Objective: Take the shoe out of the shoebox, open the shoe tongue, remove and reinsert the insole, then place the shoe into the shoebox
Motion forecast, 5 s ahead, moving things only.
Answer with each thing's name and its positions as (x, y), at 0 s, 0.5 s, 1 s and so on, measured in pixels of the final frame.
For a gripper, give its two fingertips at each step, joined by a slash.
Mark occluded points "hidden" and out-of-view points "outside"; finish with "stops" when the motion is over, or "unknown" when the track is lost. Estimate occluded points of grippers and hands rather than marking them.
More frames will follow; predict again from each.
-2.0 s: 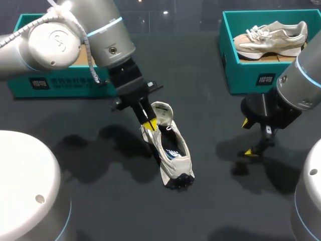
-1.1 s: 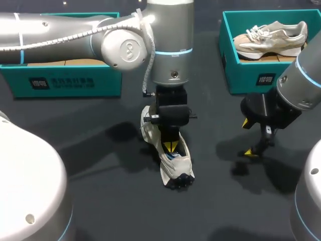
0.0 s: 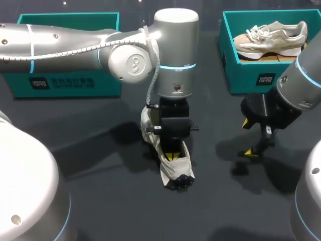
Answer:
robot's left gripper: (171, 161)/(171, 161) (178, 161)/(178, 161) (176, 169)/(176, 169) (182, 164)/(182, 164) (179, 163)/(179, 163) (175, 151)/(175, 151) (173, 147)/(173, 147) (175, 146)/(159, 151) (180, 134)/(154, 143) (176, 123)/(150, 131) (170, 101)/(143, 110)

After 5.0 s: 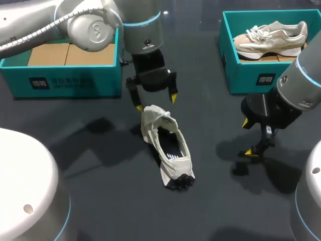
robot's left gripper: (170, 101)/(143, 110) (166, 96)/(157, 99) (168, 114)/(160, 116) (168, 127)/(164, 128) (168, 136)/(162, 137) (172, 131)/(164, 134) (171, 141)/(164, 143) (167, 132)/(160, 136) (173, 128)/(150, 141) (175, 138)/(161, 161) (171, 140)/(172, 167)

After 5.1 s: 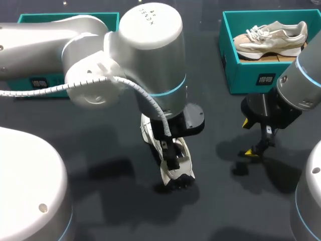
white sneaker with black trim: (168, 148) (168, 148) (168, 148) (168, 143) (168, 138) (168, 133) (163, 106) (149, 84) (121, 44) (102, 30) (81, 19)
robot's left gripper: (169, 141)/(173, 168) (171, 153)/(183, 179) (178, 158)/(189, 183) (179, 167)/(188, 187) (182, 174)/(186, 182) (182, 170)/(184, 174) (171, 136)/(172, 141) (162, 122)/(163, 127) (119, 69)/(119, 73) (105, 65)/(104, 69) (81, 39)/(81, 43)

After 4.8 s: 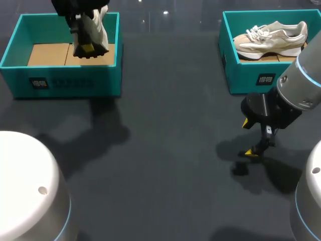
white sneaker with black trim: (90, 23) (67, 14) (44, 7) (19, 4) (24, 4) (31, 4) (38, 5) (46, 9) (52, 21) (57, 33) (61, 41)
robot's left gripper: (91, 47)/(91, 51) (53, 30)/(53, 34) (41, 25)/(41, 28) (15, 15)/(15, 18) (14, 18)/(12, 21) (8, 16)/(5, 19) (5, 18)/outside (6, 17)/(0, 18) (4, 19)/outside (16, 34)/(10, 33) (18, 39)/(12, 38)

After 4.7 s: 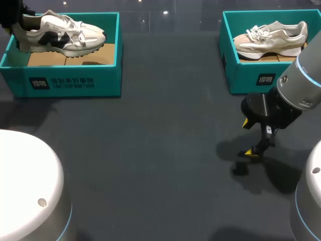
white sneaker with black trim: (60, 37) (61, 44) (63, 52) (65, 59) (67, 64) (69, 66) stops
robot's left gripper: (16, 34)/(11, 33) (20, 44)/(15, 44) (21, 54)/(16, 53) (24, 60)/(19, 59) (27, 68)/(22, 67) (30, 72)/(26, 72) (35, 72)/(26, 71) (42, 65)/(19, 63) (36, 48)/(10, 47) (20, 37)/outside (18, 36)/outside
robot's right gripper: (248, 155)/(245, 131) (248, 155)/(245, 131) (248, 155)/(245, 131) (248, 155)/(245, 131) (248, 155)/(245, 131) (248, 155)/(245, 131) (248, 155)/(245, 131) (248, 155)/(245, 131) (248, 155)/(245, 131) (248, 155)/(245, 131) (254, 121)/(259, 101)

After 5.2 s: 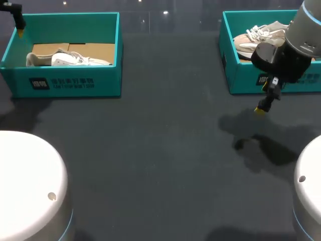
robot's right gripper: (257, 114)/(264, 94) (260, 91)/(273, 74) (267, 72)/(286, 59) (291, 51)/(317, 42) (286, 33)/(312, 24) (286, 22)/(312, 14) (291, 23)/(315, 14) (290, 23)/(314, 16) (292, 27)/(315, 22) (294, 32)/(310, 28) (295, 37)/(308, 35)

